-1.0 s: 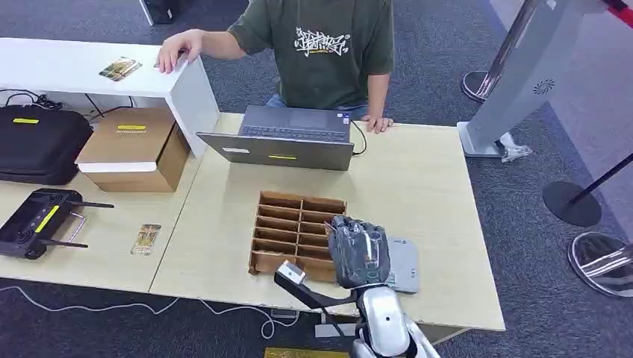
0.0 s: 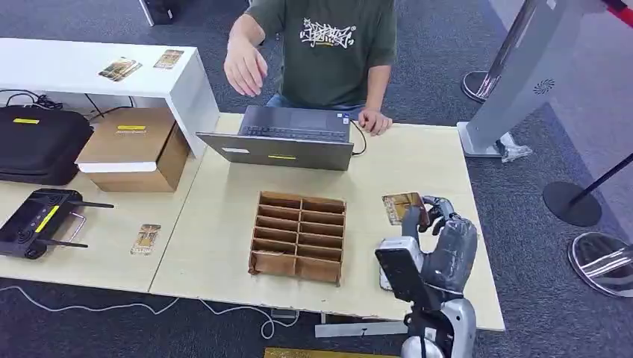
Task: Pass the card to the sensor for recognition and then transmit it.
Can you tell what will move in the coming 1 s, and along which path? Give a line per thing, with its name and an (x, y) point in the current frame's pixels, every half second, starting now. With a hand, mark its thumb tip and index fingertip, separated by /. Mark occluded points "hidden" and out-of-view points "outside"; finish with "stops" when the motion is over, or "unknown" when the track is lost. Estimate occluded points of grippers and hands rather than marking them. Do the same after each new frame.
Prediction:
gold-brown printed card: (404, 208) (439, 199) (435, 158)
robot hand: (413, 209)/(424, 200) (451, 202)/(463, 196) (441, 161)/(451, 151)
human hand on the left: (266, 74)/(260, 90) (312, 91)/(306, 105) (325, 94)/(319, 108)

